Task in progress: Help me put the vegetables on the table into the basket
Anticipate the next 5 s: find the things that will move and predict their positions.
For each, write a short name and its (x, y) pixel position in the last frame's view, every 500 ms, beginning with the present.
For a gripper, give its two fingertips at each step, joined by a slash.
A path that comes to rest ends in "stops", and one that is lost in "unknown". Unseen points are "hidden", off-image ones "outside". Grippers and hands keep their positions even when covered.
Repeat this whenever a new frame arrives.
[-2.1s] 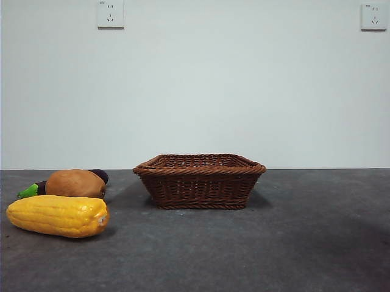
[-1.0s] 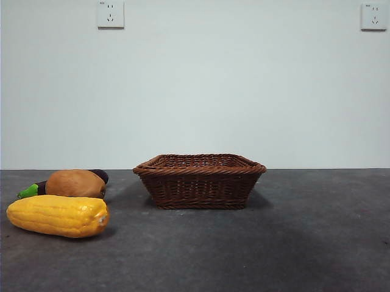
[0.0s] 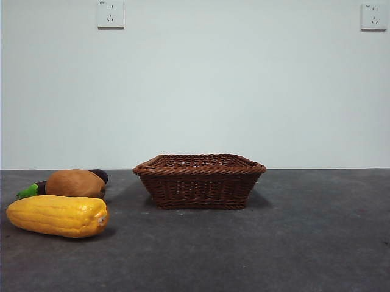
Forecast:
brown wicker basket: (200, 181) (200, 181) (200, 181) (200, 181) (200, 181) (207, 157) (234, 69) (244, 3) hidden hidden hidden
yellow corn cob: (58, 216) (58, 216) (58, 216) (58, 216) (58, 216) (58, 216) (58, 216) (58, 216) (58, 216) (55, 216) (40, 149)
left gripper: outside outside outside outside outside outside (7, 29)/(16, 26) (37, 111)/(52, 107) (58, 210)/(77, 189) (64, 229)/(74, 210) (49, 157)/(55, 143)
right gripper: outside outside outside (239, 91)/(280, 112) (229, 158)/(262, 169) (242, 144)/(251, 146) (255, 49)/(265, 51) outside outside outside outside

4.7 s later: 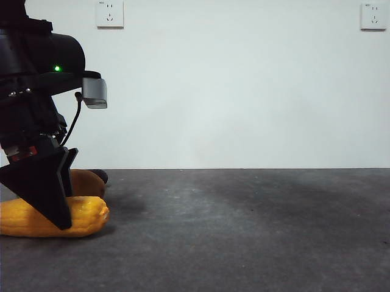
brown wicker basket: hidden hidden (268, 122) (240, 141) (241, 143) (253, 144) (289, 130) (297, 120) (294, 117) (292, 116) (292, 121)
yellow corn cob: (53, 217) (32, 106) (69, 38) (177, 71) (218, 128) (241, 146) (293, 133) (316, 117) (318, 114) (318, 115) (317, 119)
brown potato: (75, 188) (75, 188) (75, 188) (75, 188) (75, 188) (75, 188) (75, 188) (75, 188) (75, 188) (75, 188) (81, 165)
left gripper: (66, 228)/(72, 212) (39, 112)/(44, 100) (86, 30)/(82, 26) (218, 53)/(200, 57) (270, 105)/(230, 117) (232, 59)/(182, 77) (84, 30)/(91, 27) (52, 113)/(80, 110) (42, 155)/(91, 147) (45, 186)/(102, 176) (61, 171)/(105, 167)
right gripper: outside outside (287, 90)/(297, 91) (261, 105)/(272, 106) (262, 107)/(272, 108) (270, 113)/(280, 113) (306, 104)/(316, 103) (314, 94)/(324, 93) (310, 90)/(320, 89) (309, 88)/(318, 88) (309, 94)/(319, 93)

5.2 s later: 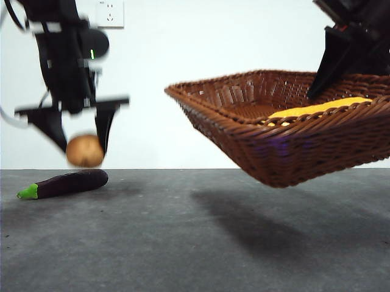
brown wicker basket: (292, 124) (273, 148) (266, 148) (266, 147) (264, 141) (262, 134) (264, 139) (259, 143) (235, 145) (213, 138) (207, 139)
yellow corn cob: (316, 121) hidden hidden hidden (265, 139) (260, 131) (261, 135) hidden (219, 149) (201, 141) (192, 145)
brown potato: (85, 151) (178, 29) (228, 97) (235, 127) (235, 120) hidden (240, 116) (232, 120) (199, 122) (179, 116) (172, 118)
purple eggplant: (64, 184) (64, 184) (64, 184) (64, 184) (64, 184) (64, 184) (63, 182) (62, 177) hidden (185, 66) (192, 79)
left gripper: (68, 155)/(104, 155) outside (249, 108)/(224, 103) (257, 123)/(222, 126) (56, 34)/(95, 27) (54, 134)/(85, 136) (56, 181)/(77, 186) (58, 177)/(69, 181) outside (172, 72)/(200, 65) (182, 86)/(206, 78)
right gripper: (310, 97)/(319, 97) (289, 119)/(299, 118) (285, 118)/(295, 118) (283, 118)/(294, 118) (282, 112)/(292, 113) (283, 107)/(294, 107) (283, 109)/(293, 109) (276, 110)/(286, 111) (252, 111)/(263, 111) (246, 104)/(256, 105) (241, 106)/(252, 107)

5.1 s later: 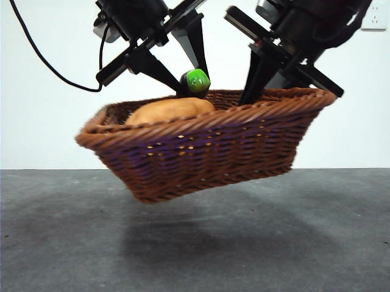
brown wicker basket: (207, 141) (209, 146) (218, 130) (230, 102) (314, 105) (334, 172) (343, 187) (345, 191) stops
yellow corn cob: (192, 148) (198, 152) (205, 134) (215, 103) (313, 106) hidden hidden hidden hidden hidden hidden
brown potato: (170, 120) (168, 126) (176, 111) (189, 86) (281, 93) (306, 163) (321, 174) stops
purple eggplant: (195, 85) (208, 117) hidden hidden hidden (298, 161) (295, 173) stops
left gripper: (185, 92)/(208, 83) (175, 108)/(223, 90) outside outside outside outside outside outside outside outside outside
right gripper: (239, 108)/(250, 109) (237, 115)/(247, 114) (244, 100)/(254, 100) (256, 73)/(266, 74) (334, 77)/(343, 77) (350, 152)/(358, 152) (367, 172)/(377, 172) (368, 155)/(384, 156) (368, 50)/(389, 52) outside outside

